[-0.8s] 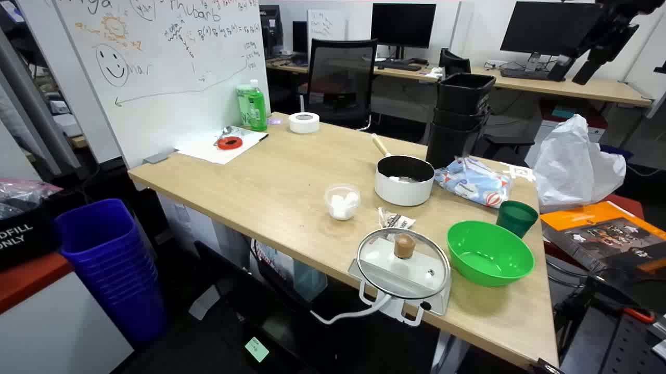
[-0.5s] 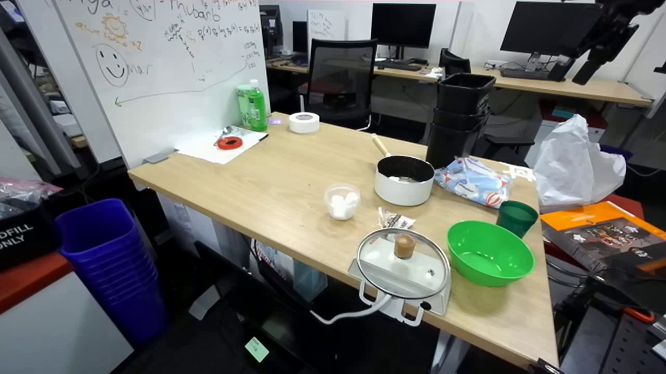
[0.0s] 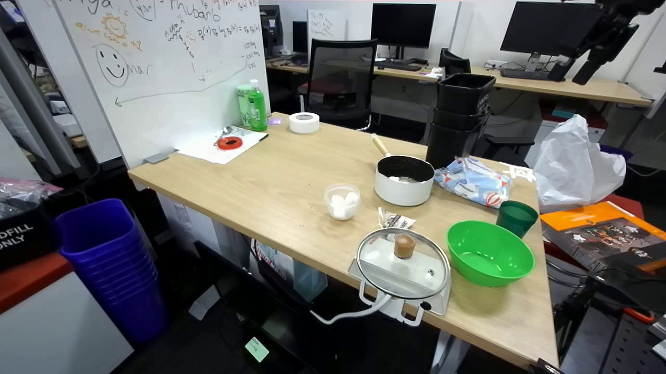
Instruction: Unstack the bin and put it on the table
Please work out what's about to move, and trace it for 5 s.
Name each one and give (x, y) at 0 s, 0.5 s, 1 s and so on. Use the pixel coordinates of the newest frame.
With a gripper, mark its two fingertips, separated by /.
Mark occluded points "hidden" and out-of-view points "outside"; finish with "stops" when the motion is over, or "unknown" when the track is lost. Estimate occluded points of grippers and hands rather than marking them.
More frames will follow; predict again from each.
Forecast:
black landfill bin: (461, 107) (461, 107) (461, 107) (461, 107) (461, 107) (461, 107) (461, 107) (462, 107) (463, 106) (465, 101) (463, 74)
gripper: (577, 82)/(555, 80) (577, 82)/(555, 80) (558, 79)/(530, 72) (514, 73)/(479, 62) (513, 73)/(476, 64) (514, 71)/(478, 59) (502, 93)/(473, 77) (489, 101)/(470, 88) (479, 94)/(473, 89) (478, 89)/(476, 87) (478, 64)/(476, 61)

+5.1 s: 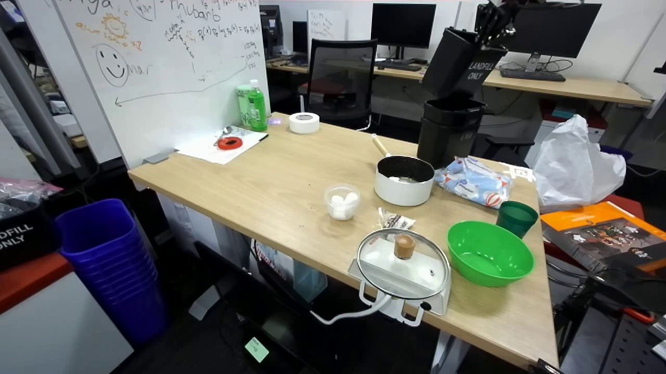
black landfill bin: (462, 65) (433, 58) (392, 72) (345, 102) (318, 144) (304, 166) (291, 185) (303, 173) stops
gripper: (478, 54)/(476, 52) (464, 43)/(461, 40) (429, 66)/(425, 63) (390, 97)/(386, 93) (373, 137)/(369, 135) (366, 175)/(361, 174) (334, 175)/(330, 175) (337, 163)/(334, 163) (339, 160)/(326, 162) (331, 136)/(298, 132) (337, 124)/(299, 115)

